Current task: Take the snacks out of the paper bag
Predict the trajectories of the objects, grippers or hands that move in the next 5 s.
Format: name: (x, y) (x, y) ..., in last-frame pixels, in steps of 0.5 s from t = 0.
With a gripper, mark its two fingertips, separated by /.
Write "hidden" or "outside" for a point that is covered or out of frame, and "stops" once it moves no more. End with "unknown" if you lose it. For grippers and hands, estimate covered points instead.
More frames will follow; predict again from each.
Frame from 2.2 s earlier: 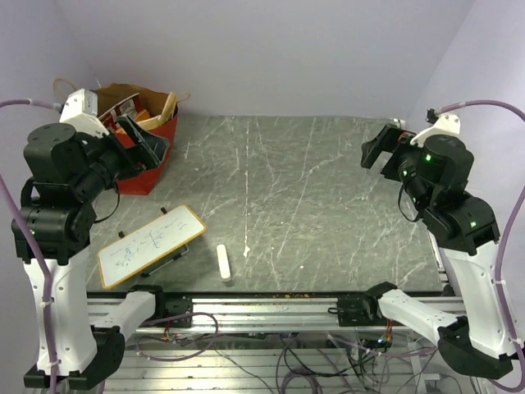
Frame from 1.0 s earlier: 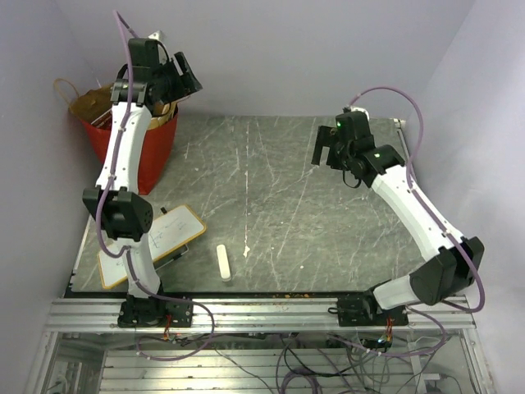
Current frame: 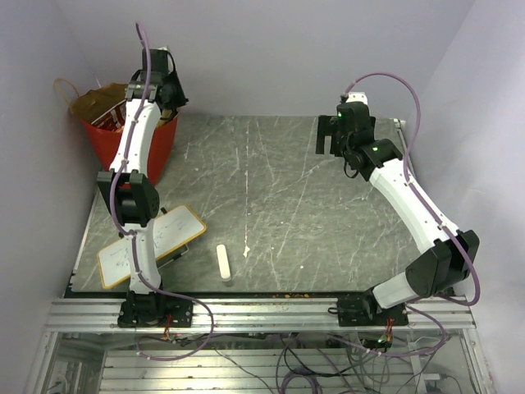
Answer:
red paper bag: (131, 136) (141, 135) (220, 140) (248, 148) (248, 149) (248, 148) (259, 138) (277, 142) (288, 159) (284, 180) (292, 187)
yellow and teal chip bag: (157, 125) (159, 113) (243, 135) (276, 148) (274, 147) (273, 146) (290, 149) (313, 151) (324, 158) (316, 169) (328, 170)
red Doritos bag: (120, 115) hidden hidden (253, 130) (250, 128) (249, 127) (260, 126) (280, 133) (290, 148) (285, 167) (299, 170)
small red snack packet: hidden hidden hidden hidden hidden hidden (245, 146) (263, 156) (275, 175) (267, 191) (277, 186)
teal snack packet: hidden hidden hidden (246, 124) (241, 125) (240, 125) (246, 118) (261, 124) (269, 141) (262, 166) (267, 174)
orange snack packet: hidden hidden (235, 127) (262, 140) (257, 139) (255, 138) (264, 139) (284, 147) (294, 163) (287, 183) (302, 184)
robot's left gripper: (185, 103)/(186, 102) (184, 79)/(184, 79) (284, 109)/(284, 109) (288, 111)/(306, 106) (176, 90)/(198, 76) (196, 109)/(205, 100) (215, 78)/(215, 78) (244, 136)/(244, 136) (240, 158)/(240, 158) (250, 159)/(250, 159) (252, 164)/(252, 164)
robot's right gripper: (323, 143)/(355, 144) (317, 144)/(348, 144) (303, 139)/(333, 141) (297, 136)/(316, 143) (298, 132)/(310, 139) (300, 116)/(303, 119) (304, 102)/(305, 103) (321, 144)/(322, 144) (326, 136)/(327, 136) (328, 122)/(330, 123) (344, 152)/(364, 155)

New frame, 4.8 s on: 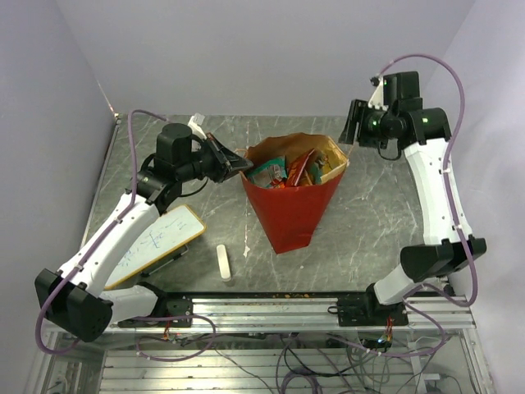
yellow and teal chip bag: (328, 170) (328, 170) (326, 171) (319, 173) (323, 147) (329, 117) (379, 141) (365, 209) (360, 215) (366, 177) (364, 154)
robot's left gripper: (252, 163)/(252, 163) (254, 166)/(254, 166) (254, 168)/(254, 168) (253, 170)/(253, 170) (248, 173)/(248, 173) (246, 175)/(246, 175) (246, 175)/(246, 175) (245, 175)/(245, 175) (242, 176)/(242, 176) (238, 178)/(238, 178) (234, 172)/(234, 172)
robot's right gripper: (341, 140)/(359, 143) (339, 153)/(354, 157) (330, 157)/(338, 159) (319, 169)/(323, 169) (298, 151)/(299, 151) (316, 100)/(317, 101) (441, 127)/(442, 128) (396, 207)/(397, 208) (381, 204)/(382, 205) (387, 152)/(388, 153) (392, 148)/(394, 153)

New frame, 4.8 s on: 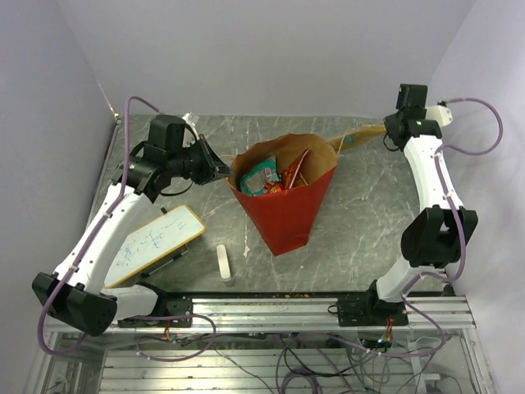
yellow and teal chip bag: (361, 138) (371, 190) stops
red Doritos bag: (294, 172) (294, 172) (294, 172) (293, 173) (291, 176) (289, 175) (285, 171) (306, 136) (356, 167) (361, 186) (358, 167)
robot's left gripper: (233, 171)/(233, 171) (237, 175)/(237, 175) (239, 175)/(239, 175) (239, 181)/(239, 181) (244, 184)/(244, 184) (244, 184)/(244, 184) (241, 182)/(241, 182) (240, 185)/(240, 185) (236, 191)/(236, 191) (234, 192)/(234, 192) (232, 189)/(232, 189)
robot's right gripper: (392, 127)/(392, 128) (380, 216)/(393, 238) (364, 157)/(381, 175) (297, 145)/(316, 156) (290, 164)/(309, 174) (288, 170)/(291, 171) (287, 147)/(288, 148) (322, 93)/(323, 94) (390, 122)/(391, 123) (370, 184)/(371, 185) (372, 144)/(373, 145)

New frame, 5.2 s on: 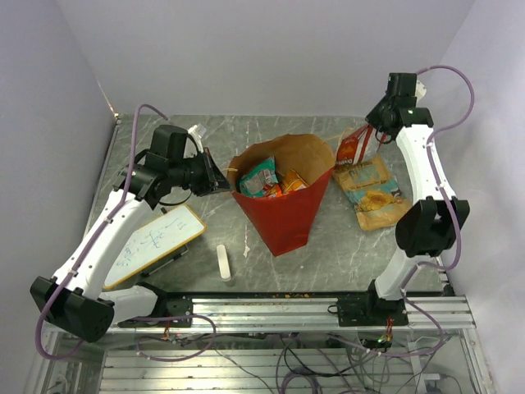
red paper bag: (283, 189) (283, 189) (283, 189) (283, 189) (283, 189) (283, 189) (283, 189) (283, 189) (275, 183) (257, 172) (239, 161)
red Doritos bag: (358, 146) (364, 165) (372, 191) stops
small red snack packet: (272, 192) (272, 192) (272, 193) (272, 194) (272, 194) (272, 194) (272, 194) (272, 194) (268, 187) (257, 174) (245, 169)
teal snack packet: (259, 178) (259, 178) (259, 178) (260, 178) (260, 178) (260, 178) (260, 178) (260, 178) (257, 174) (250, 164) (249, 154)
orange snack packet: (292, 184) (292, 184) (292, 184) (292, 184) (292, 184) (292, 184) (292, 184) (292, 184) (285, 179) (271, 170) (257, 175)
robot's left gripper: (233, 187)/(233, 187) (232, 187)/(232, 187) (232, 190)/(232, 190) (233, 191)/(233, 191) (234, 189)/(234, 189) (234, 189)/(234, 189) (233, 189)/(233, 189) (232, 189)/(232, 189) (228, 175)/(229, 175) (211, 124)/(211, 124) (226, 97)/(226, 97)
robot's right gripper: (371, 122)/(372, 122) (384, 182)/(385, 183) (388, 214)/(388, 215) (371, 195)/(385, 209) (335, 144)/(348, 154) (327, 137)/(338, 146) (328, 143)/(339, 151) (323, 138)/(330, 144) (325, 133)/(326, 134) (305, 124)/(306, 125) (259, 194)/(260, 194)

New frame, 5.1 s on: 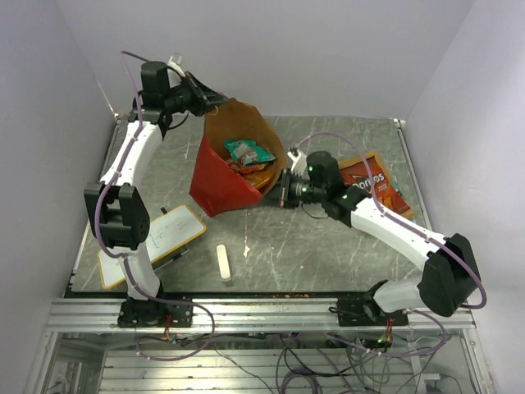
red paper bag: (236, 159) (250, 175) (253, 180) (253, 184) (255, 190) stops
small red snack packet: (243, 168) (238, 180) (237, 182) (240, 189) (248, 198) (252, 200) (251, 200) (251, 199) (255, 201) (278, 202) (322, 195)
teal snack packet: (249, 153) (260, 162) (264, 166) (266, 172) (271, 179) stops
orange snack packet: (255, 176) (257, 189) (257, 190) (258, 198) (256, 207) stops
robot's left gripper: (230, 100)/(230, 100) (256, 147)/(256, 147) (252, 155)/(252, 155) (269, 163)/(269, 163) (281, 175)/(281, 175) (276, 176)/(276, 176) (276, 176)/(276, 176) (275, 175)/(275, 175) (271, 174)/(271, 174) stops
robot's right gripper: (259, 202)/(259, 202) (275, 228)/(281, 228) (292, 199)/(306, 195) (281, 193)/(291, 183) (264, 223)/(270, 212) (260, 228)/(267, 215) (252, 217)/(259, 200) (239, 199)/(242, 193) (255, 205)/(256, 203) (286, 211)/(286, 210) (334, 199)/(336, 199)

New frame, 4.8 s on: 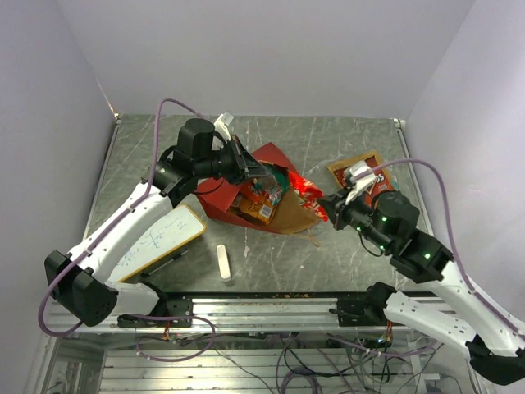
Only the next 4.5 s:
small red snack packet: (308, 195) (345, 195) (358, 197) (371, 199) (381, 201) stops
robot's left gripper: (269, 172)/(269, 172) (268, 177)/(268, 177) (265, 175)/(265, 175) (265, 170)/(265, 170) (268, 165)/(268, 165) (270, 170)/(270, 170) (261, 160)/(261, 160) (259, 153)/(259, 153) stops
robot's right gripper: (318, 198)/(319, 197) (351, 196)/(353, 196) (363, 190)/(364, 190) (382, 189)/(383, 189) (354, 197)/(373, 198) (324, 187)/(341, 186) (288, 219)/(302, 205) (235, 193)/(255, 177) (235, 174)/(259, 161) (249, 163)/(254, 161)

